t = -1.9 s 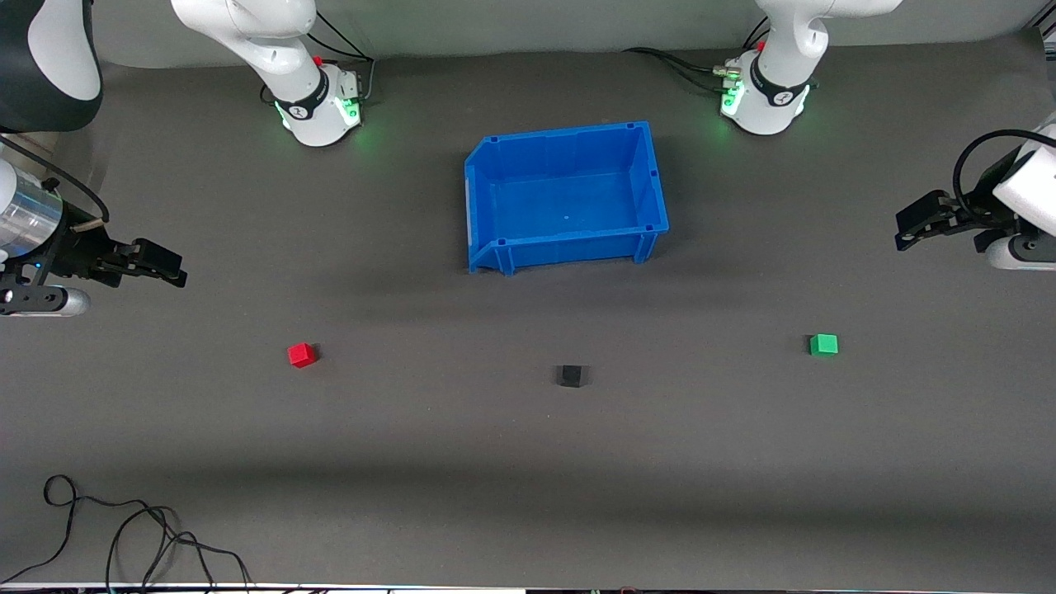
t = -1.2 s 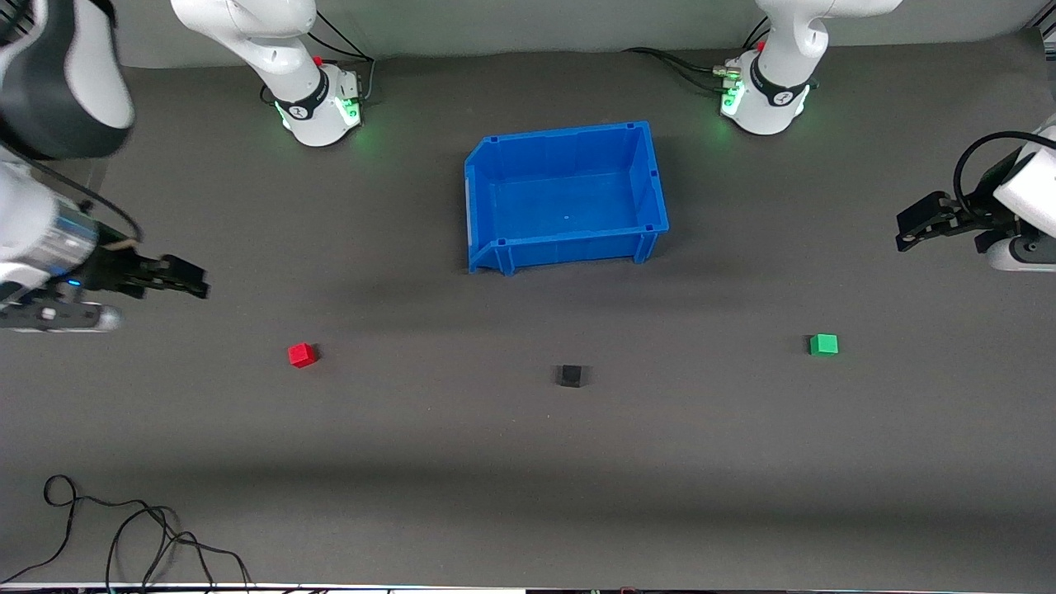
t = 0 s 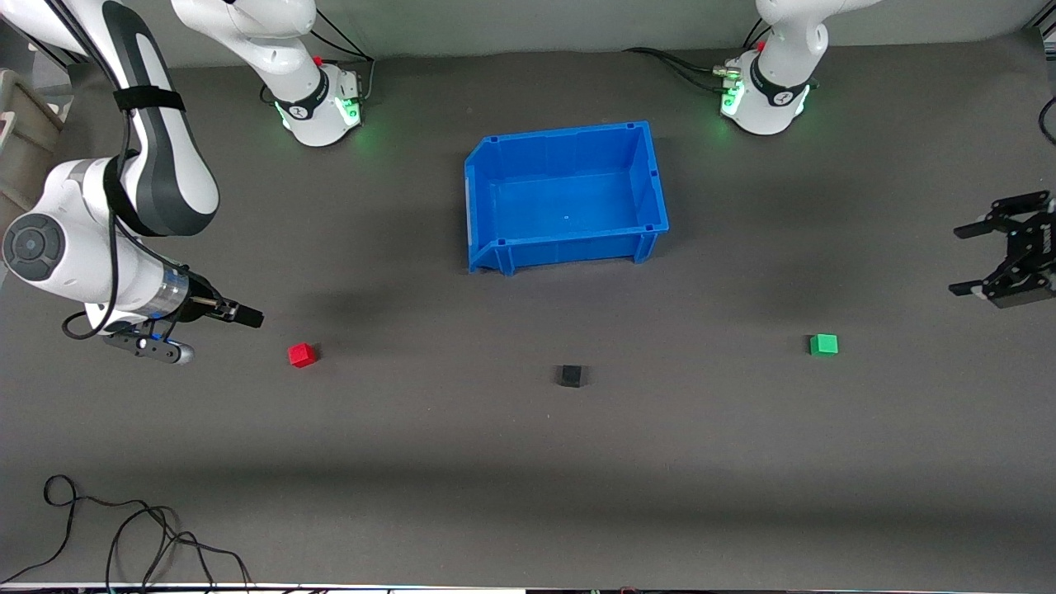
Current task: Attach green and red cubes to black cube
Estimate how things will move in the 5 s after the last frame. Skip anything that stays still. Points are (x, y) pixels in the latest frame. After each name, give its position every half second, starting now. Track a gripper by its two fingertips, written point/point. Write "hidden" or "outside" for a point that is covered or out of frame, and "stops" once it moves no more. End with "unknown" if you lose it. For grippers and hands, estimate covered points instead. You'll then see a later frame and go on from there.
green cube: (823, 345) (823, 345) (823, 345) (823, 345) (823, 345) (823, 345) (823, 345) (778, 354) (734, 363) (677, 375) (623, 386)
robot's left gripper: (951, 289)/(955, 237) (897, 318)/(894, 269) (866, 348)/(859, 302) (852, 363)/(843, 319) (840, 367)/(831, 325) (832, 366)/(825, 326) (828, 356)/(825, 337) (829, 361)/(826, 343) (755, 378)/(754, 359) (671, 385)/(669, 366) (623, 398)/(621, 380)
robot's right gripper: (216, 308)/(260, 321) (216, 315)/(262, 317) (218, 315)/(264, 319) (214, 309)/(255, 321) (223, 312)/(252, 341) (260, 305)/(273, 347) (277, 312)/(288, 353) (289, 326)/(299, 365) (288, 332)/(298, 372) (301, 331)/(312, 368) (284, 333)/(295, 370)

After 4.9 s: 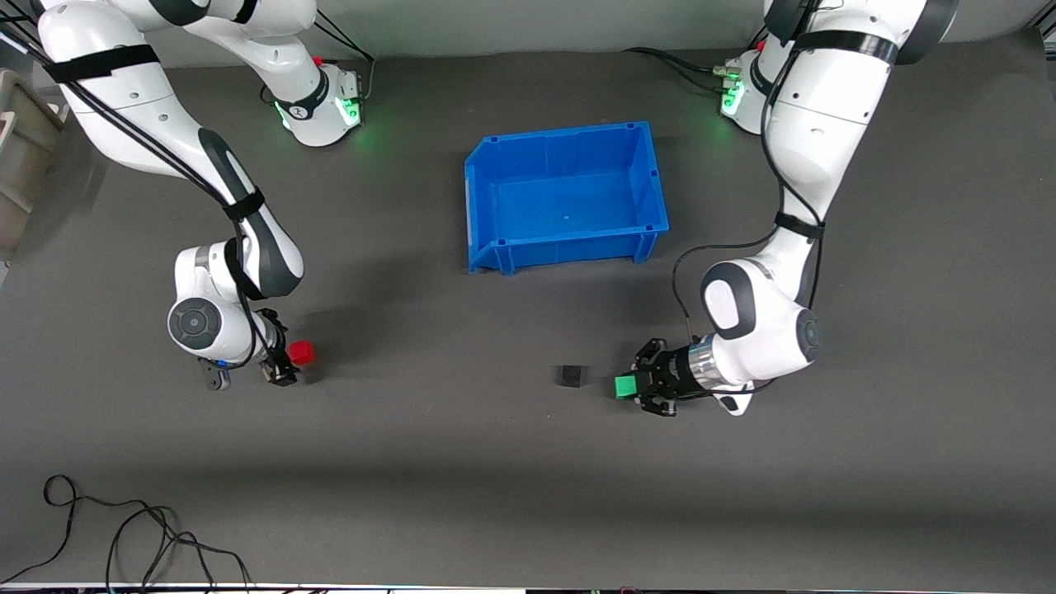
red cube: (300, 353) (300, 353) (301, 354) (299, 361) (333, 376) (431, 386) (487, 394) (501, 384) (515, 374) (523, 368) (523, 368)
green cube: (625, 386) (602, 381) (585, 375) (569, 368) (550, 362) (551, 363) (551, 363) (554, 360) stops
black cube: (571, 376) (571, 376) (565, 376) (550, 371) (532, 365) (531, 365) (531, 365) (535, 361) (538, 358) stops
robot's left gripper: (626, 397)/(624, 379) (601, 396)/(599, 378) (585, 386)/(583, 368) (570, 376)/(568, 359) (551, 372)/(549, 355) (554, 380)/(549, 345) (605, 405)/(599, 359) (720, 392)/(727, 343) (835, 341)/(859, 295) (896, 313)/(934, 276) (915, 311)/(964, 282)
robot's right gripper: (284, 333)/(295, 370) (285, 334)/(295, 371) (291, 343)/(298, 371) (293, 352)/(297, 370) (323, 368)/(326, 388) (427, 378)/(428, 398) (482, 386)/(482, 405) (507, 373)/(507, 392) (516, 363)/(516, 381) (520, 360)/(520, 378) (519, 347)/(518, 388)

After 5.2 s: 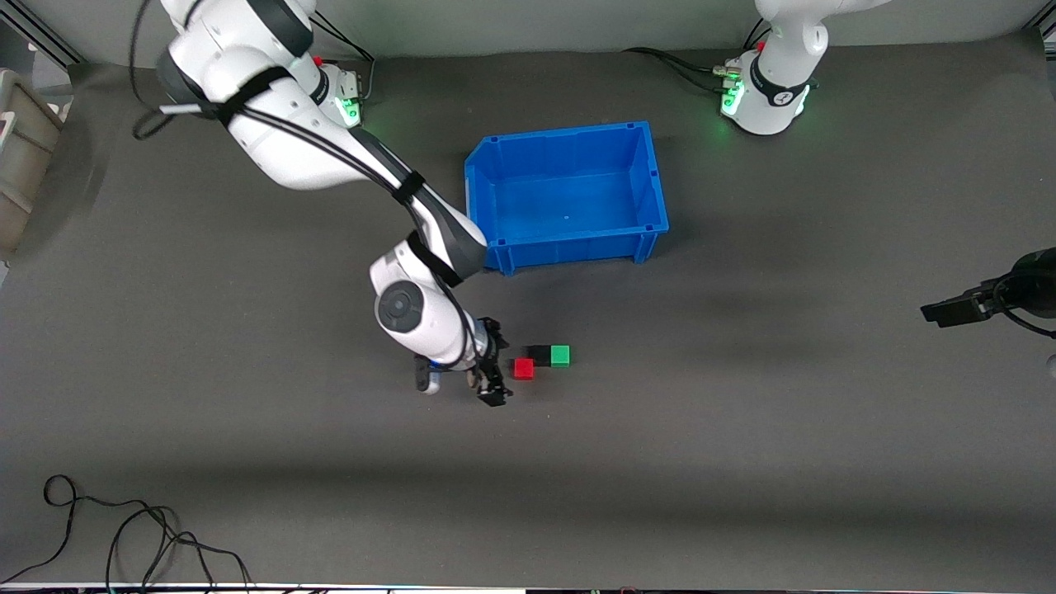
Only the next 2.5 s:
robot's left gripper: (928, 312)/(984, 290) (958, 289)/(1028, 279) (929, 245)/(1004, 242) (920, 240)/(996, 240) (916, 247)/(991, 247) (912, 241)/(986, 242)
robot's right gripper: (504, 349)/(508, 393) (374, 354)/(387, 396) (277, 327)/(313, 358) (216, 307)/(264, 329) (164, 287)/(213, 304) (133, 278)/(188, 289)

